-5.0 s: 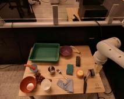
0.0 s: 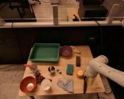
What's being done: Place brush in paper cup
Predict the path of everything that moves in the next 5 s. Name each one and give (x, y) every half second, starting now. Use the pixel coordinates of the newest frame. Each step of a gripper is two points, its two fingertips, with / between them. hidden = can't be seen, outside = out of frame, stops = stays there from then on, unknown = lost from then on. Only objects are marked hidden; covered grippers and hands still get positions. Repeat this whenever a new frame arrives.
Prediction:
red-yellow apple: (80, 73) (80, 73) (79, 73) (79, 73) (78, 73) (78, 73) (77, 73) (77, 73) stops
robot's right gripper: (90, 83)/(83, 70) (90, 85)/(82, 72) (90, 86)/(82, 73) (89, 86)/(81, 74) (88, 86)/(81, 74) (88, 87)/(80, 75) (88, 87)/(80, 75) (88, 86)/(80, 75) (88, 86)/(80, 75) (86, 84)/(81, 76) (84, 80)/(84, 79)

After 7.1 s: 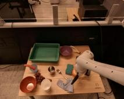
black-handled dish brush: (80, 75) (75, 75) (68, 75) (60, 75) (54, 75) (51, 77) (51, 80) (51, 84) (46, 86) (44, 87) (46, 84)
robot's right gripper: (77, 73)/(76, 73) (72, 73)/(71, 72) (64, 73)/(63, 72) (56, 73)/(55, 73) (50, 74)/(49, 74) (46, 76)/(46, 76) (48, 78)/(47, 78) (47, 83)/(46, 82) (42, 86)/(41, 86) (42, 87)/(35, 88) (50, 83)/(34, 84)

